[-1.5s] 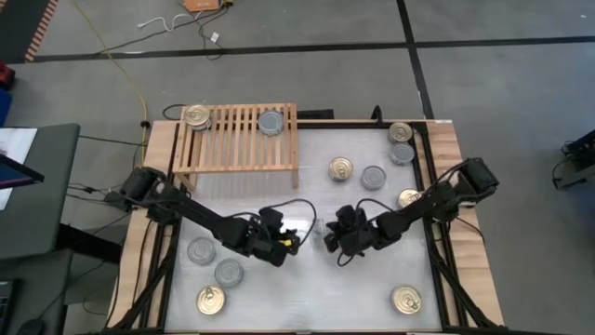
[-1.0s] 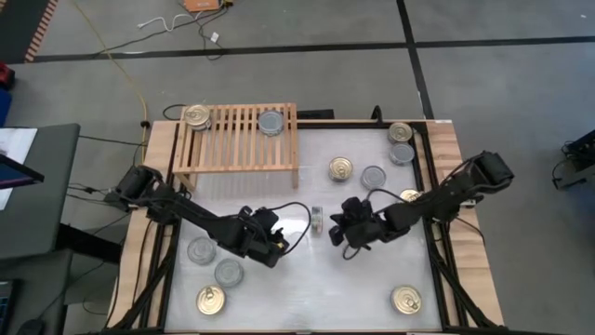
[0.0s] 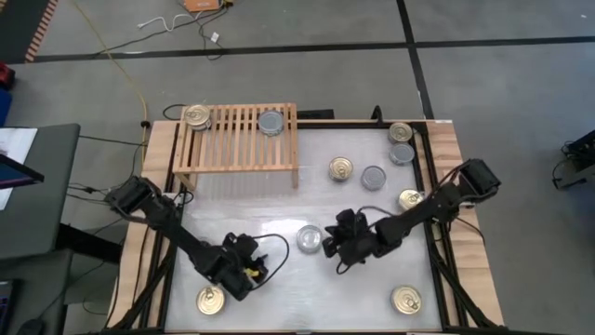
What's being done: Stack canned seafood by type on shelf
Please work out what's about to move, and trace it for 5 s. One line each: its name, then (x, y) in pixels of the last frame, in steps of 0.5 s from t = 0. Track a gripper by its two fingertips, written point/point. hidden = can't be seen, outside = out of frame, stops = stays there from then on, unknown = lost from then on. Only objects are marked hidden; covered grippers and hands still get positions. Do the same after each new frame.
robot's left gripper: (259, 246)/(268, 256) (279, 249)/(287, 258) (294, 229)/(302, 238) (295, 238)/(302, 247) (295, 239)/(302, 248) (295, 239)/(302, 248) (294, 240)/(302, 249) (293, 248)/(301, 254) (292, 250)/(300, 253) (298, 251)/(307, 253) (301, 245)/(309, 245)
robot's right gripper: (327, 230)/(328, 230) (352, 240)/(354, 239) (330, 237)/(339, 232) (327, 233)/(335, 227) (330, 235)/(334, 230) (318, 235)/(323, 231) (314, 236)/(318, 234) (316, 236)/(317, 235) stops

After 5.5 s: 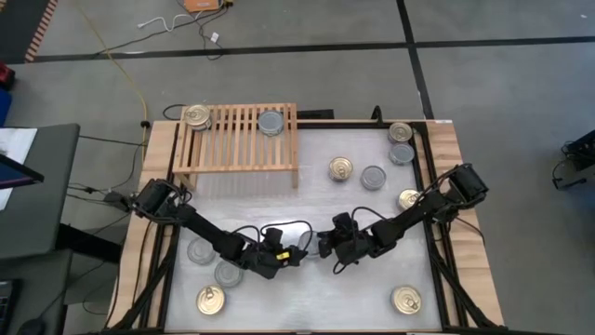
silver can: (311, 245) (311, 245) (311, 246) (311, 249) (311, 249) (313, 252) (316, 249) (320, 214) (292, 150) (273, 113) (271, 115)
robot's left gripper: (299, 252)/(308, 252) (308, 254)/(316, 254) (307, 252)/(315, 253) (305, 251)/(314, 251) (306, 251)/(311, 252) (306, 252)/(311, 254) (313, 255)/(317, 258) (320, 204)/(323, 207) (275, 117)/(279, 115) (276, 114)/(280, 112) (270, 118)/(275, 115)
robot's right gripper: (319, 235)/(319, 234) (319, 236)/(320, 236) (320, 239)/(321, 239) (319, 243)/(320, 242) (321, 243)/(321, 242) (333, 244)/(336, 242) (355, 265)/(357, 262) (356, 262)/(358, 259) (348, 245)/(350, 242) (347, 241)/(349, 237) (346, 232)/(348, 229)

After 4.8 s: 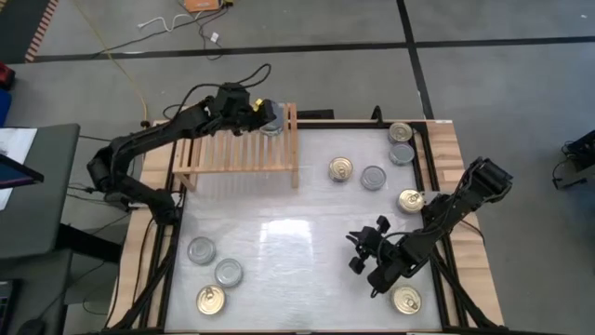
robot's left gripper: (270, 119)/(275, 116) (270, 117)/(276, 114) (267, 114)/(274, 111) (265, 113)/(271, 109) (263, 121)/(274, 116) (266, 126)/(276, 120) (256, 127)/(266, 121) (259, 133)/(270, 136) (265, 171)/(276, 184) (266, 214)/(272, 229) (269, 225)/(274, 241)

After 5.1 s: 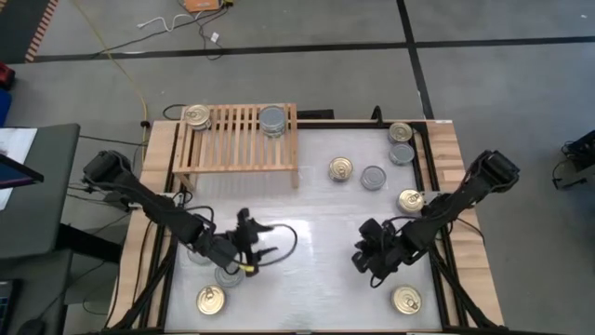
gold pull-tab can: (406, 300) (406, 300) (406, 300) (391, 297) (336, 259) (320, 247) stops
robot's left gripper: (275, 231)/(278, 248) (288, 249)/(287, 268) (291, 248)/(289, 267) (291, 253)/(288, 271) (289, 252)/(287, 271) (284, 237)/(285, 254) (282, 238)/(284, 253) (282, 229)/(286, 244) (281, 220)/(286, 233) (280, 221)/(286, 232) (297, 230)/(304, 243)
robot's right gripper: (356, 246)/(358, 244) (401, 271)/(401, 271) (413, 291)/(413, 291) (391, 291)/(391, 290) (330, 249)/(330, 249) (334, 232)/(334, 231) (359, 235)/(359, 235) (350, 232)/(350, 232) (348, 223)/(349, 222) (345, 227)/(346, 225) (344, 226)/(347, 221)

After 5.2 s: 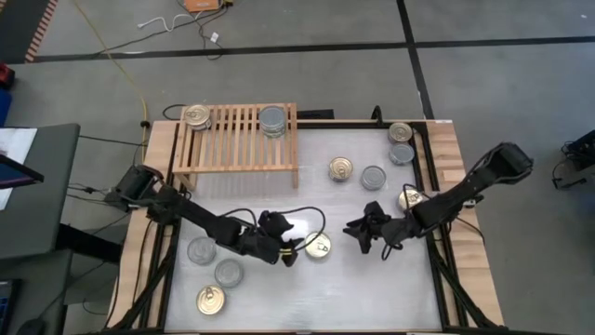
robot's left gripper: (295, 227)/(304, 239) (293, 228)/(302, 238) (300, 235)/(308, 245) (299, 236)/(308, 245) (299, 240)/(309, 246) (300, 241)/(310, 244) (307, 247)/(316, 250) (309, 248)/(318, 250) (311, 241)/(319, 243) (315, 243)/(315, 243) (313, 245)/(316, 247)
robot's right gripper: (342, 230)/(345, 224) (332, 236)/(336, 231) (325, 242)/(329, 236) (327, 241)/(329, 237) (327, 239)/(329, 236) (329, 239)/(331, 236) (331, 239)/(333, 236) (331, 241)/(332, 239) (330, 243)/(330, 242) stops

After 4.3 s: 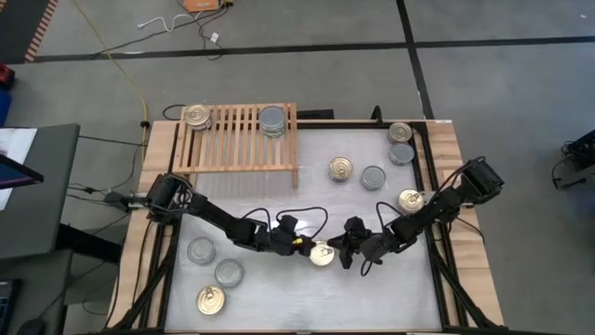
robot's left gripper: (312, 243)/(315, 243) (315, 246)/(316, 247) (313, 240)/(317, 243) (315, 234)/(319, 238) (309, 233)/(313, 237) (301, 245)/(306, 249) (300, 250)/(305, 254) (298, 254)/(304, 260) (302, 264)/(311, 266) (307, 259)/(315, 260) (312, 258)/(320, 259)
robot's right gripper: (329, 243)/(330, 241) (329, 246)/(331, 241) (342, 243)/(345, 236) (349, 250)/(353, 246) (333, 245)/(338, 242) (329, 249)/(333, 245) (326, 250)/(329, 247) (328, 248)/(328, 247) (329, 248)/(330, 247) (332, 249)/(332, 248) (337, 252)/(338, 252)

